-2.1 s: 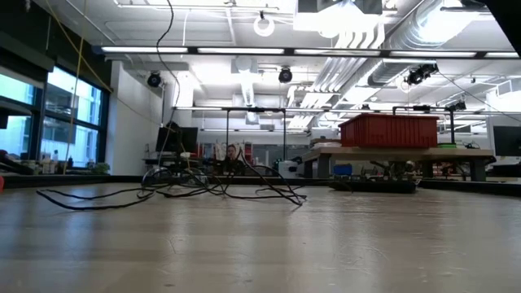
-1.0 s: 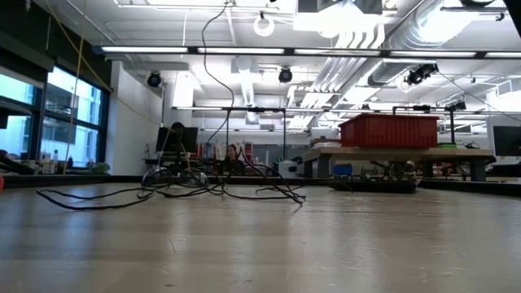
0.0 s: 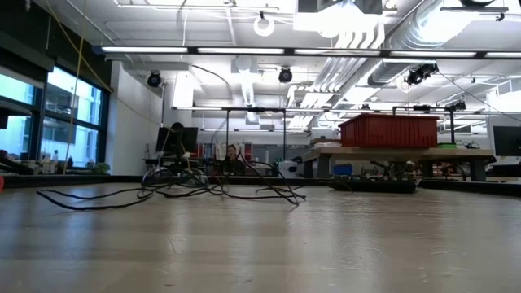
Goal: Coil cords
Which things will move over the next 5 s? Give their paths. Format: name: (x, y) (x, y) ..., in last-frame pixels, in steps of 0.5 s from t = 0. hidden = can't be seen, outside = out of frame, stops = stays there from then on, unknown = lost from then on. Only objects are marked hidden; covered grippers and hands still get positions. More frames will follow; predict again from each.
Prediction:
long black cord: (201, 166) (212, 167) (213, 166) (215, 165) (217, 163) (219, 163) stops

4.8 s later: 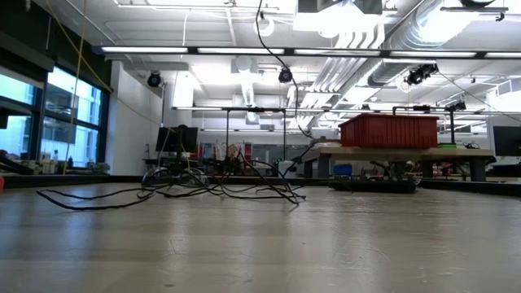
long black cord: (221, 163) (221, 163) (215, 163) (208, 163) stops

